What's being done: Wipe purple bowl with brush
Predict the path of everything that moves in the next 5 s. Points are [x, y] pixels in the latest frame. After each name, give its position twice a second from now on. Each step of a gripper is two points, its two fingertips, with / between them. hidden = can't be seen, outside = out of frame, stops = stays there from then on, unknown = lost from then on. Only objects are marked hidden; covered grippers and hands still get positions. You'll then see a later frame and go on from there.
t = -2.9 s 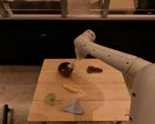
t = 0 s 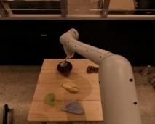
dark purple bowl: [65, 68] [65, 68] [61, 70] stops
brush with wooden handle: [65, 62] [64, 64] [62, 68] [65, 66] [66, 64] [64, 62] [61, 65] [64, 66] [65, 65] [63, 63] [59, 63]
robot's right gripper: [69, 56]/[68, 55] [67, 58]/[67, 57] [66, 62]/[65, 62] [70, 62]/[69, 62] [70, 60]/[70, 59] [67, 57]/[66, 56] [64, 58]/[63, 58] [66, 61]/[65, 60] [70, 60]/[69, 59] [67, 56]/[66, 55] [62, 56]/[61, 55]

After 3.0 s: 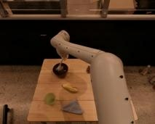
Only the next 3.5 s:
brush with wooden handle: [61, 65] [64, 66] [65, 65] [63, 63] [59, 63] [61, 64] [63, 65] [64, 66]
robot's right gripper: [64, 58]/[63, 58] [66, 61]/[65, 60] [70, 60]/[69, 59] [67, 56]/[66, 55] [62, 56]/[61, 55] [62, 62]/[62, 61] [67, 62]/[66, 62] [68, 60]/[67, 59]

